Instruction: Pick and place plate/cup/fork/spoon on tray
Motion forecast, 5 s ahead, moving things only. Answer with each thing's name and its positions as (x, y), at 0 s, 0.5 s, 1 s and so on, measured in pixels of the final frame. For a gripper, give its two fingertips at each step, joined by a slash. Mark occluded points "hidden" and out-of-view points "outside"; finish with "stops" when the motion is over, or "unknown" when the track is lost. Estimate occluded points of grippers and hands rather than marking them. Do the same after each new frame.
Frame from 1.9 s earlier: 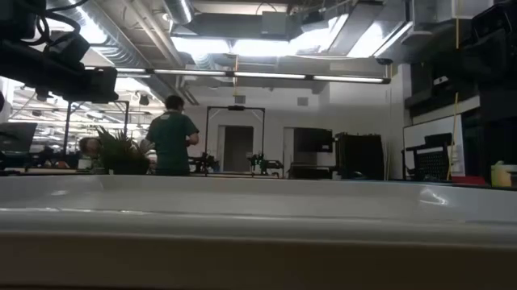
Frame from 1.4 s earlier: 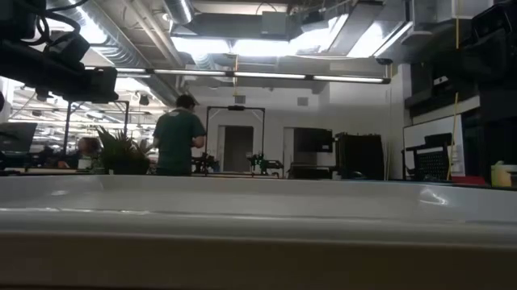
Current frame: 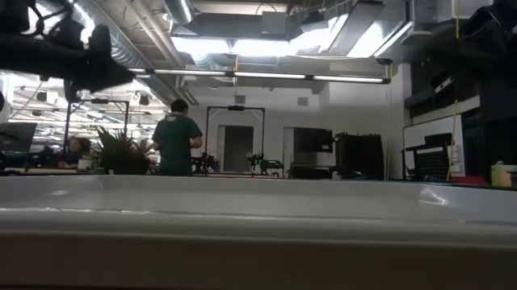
robot's left gripper: (132, 76)/(135, 73) (131, 66)/(134, 62) (137, 43)/(137, 37) outside outside outside (129, 3)/outside (124, 0)/outside outside (97, 3)/outside outside
robot's right gripper: (433, 36)/(431, 38) (423, 26)/(422, 27) (423, 26)/(422, 27) (423, 25)/(422, 26) (423, 27)/(421, 28) (422, 32)/(421, 33) (421, 45)/(420, 46) (421, 47)/(420, 48) (421, 48)/(420, 50) stops

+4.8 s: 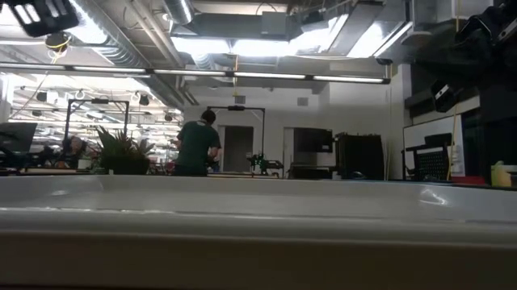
yellow ribbed cup: hidden hidden hidden hidden hidden hidden hidden hidden hidden (196, 44) (177, 75)
robot's left gripper: outside (35, 21)/outside outside outside outside outside outside outside outside (193, 32)/(193, 32) (167, 114)/(167, 114)

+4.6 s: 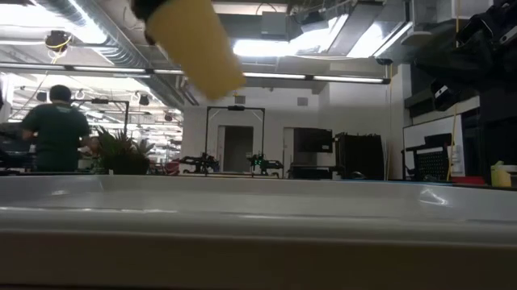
yellow ribbed cup: (196, 44) (172, 83) (148, 122) (139, 141) (138, 145) (139, 145) stops
robot's left gripper: (201, 59)/(201, 59) (156, 119)/(156, 119) (147, 134)/(147, 134) (145, 135)/(145, 134) (145, 135)/(145, 134) (145, 135)/(145, 134) (146, 134)/(146, 132) (150, 122)/(152, 118) (159, 91)/(160, 85) (121, 71)/(115, 66) (134, 78)/(128, 69)
robot's right gripper: (421, 52)/(420, 54) (421, 52)/(420, 54) (421, 53)/(420, 54) (421, 53)/(420, 54) (421, 52)/(420, 54) (421, 53)/(420, 54) (421, 52)/(420, 54) (421, 53)/(420, 54) (421, 53)/(420, 54) (417, 54)/(416, 55) (421, 3)/(421, 4)

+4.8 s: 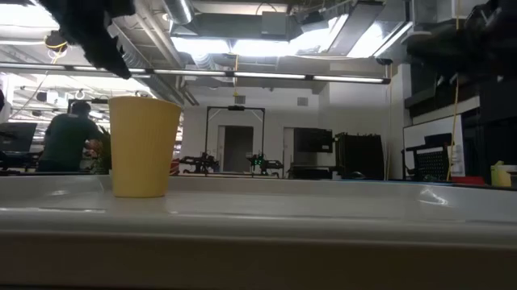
blue plastic plate: (394, 184) (394, 184) (394, 184) (394, 184) (394, 184) (394, 184) (394, 184) (394, 184) (394, 184) (391, 180) (355, 138)
robot's left gripper: (132, 75)/(126, 67) (131, 75)/(125, 66) (123, 110)/(117, 104) (129, 98)/(123, 92) stops
robot's right gripper: (411, 37)/(410, 38) outside (374, 58)/(374, 59) (382, 125)/(382, 125) (390, 144)/(391, 144) (385, 139)/(389, 139) (387, 140)/(390, 139) (409, 165)/(405, 162) (418, 188)/(414, 182) (413, 183)/(413, 182) (370, 115)/(370, 115)

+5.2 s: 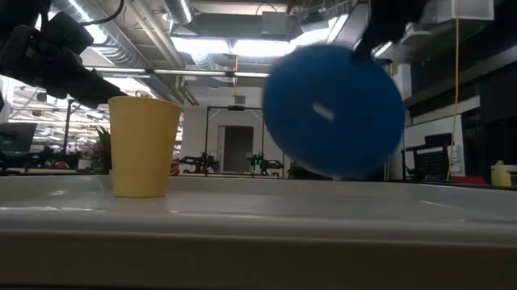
blue plastic plate: (333, 112) (368, 85) (351, 87) (355, 180) (355, 199) (355, 199) (347, 199) (298, 198) (263, 197) stops
robot's right gripper: (354, 52)/(354, 52) outside outside outside/(502, 3) outside outside outside (449, 189)/(439, 190) (450, 136)/(442, 136) (327, 69)/(330, 67) (280, 88)/(283, 88)

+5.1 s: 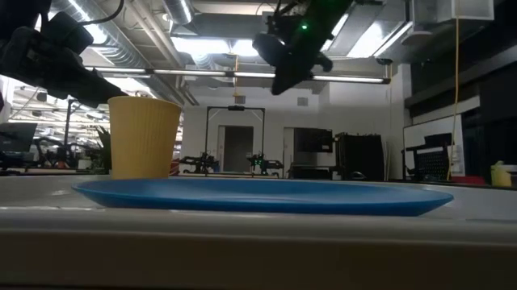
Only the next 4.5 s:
robot's right gripper: (274, 87)/(277, 87) (236, 70)/(238, 72) (200, 97)/(203, 99) (204, 127)/(207, 129) (205, 149)/(209, 151) (179, 103)/(182, 105) (188, 148)/(192, 150) (185, 161)/(189, 161) (190, 161)/(196, 162) (192, 175)/(200, 175)

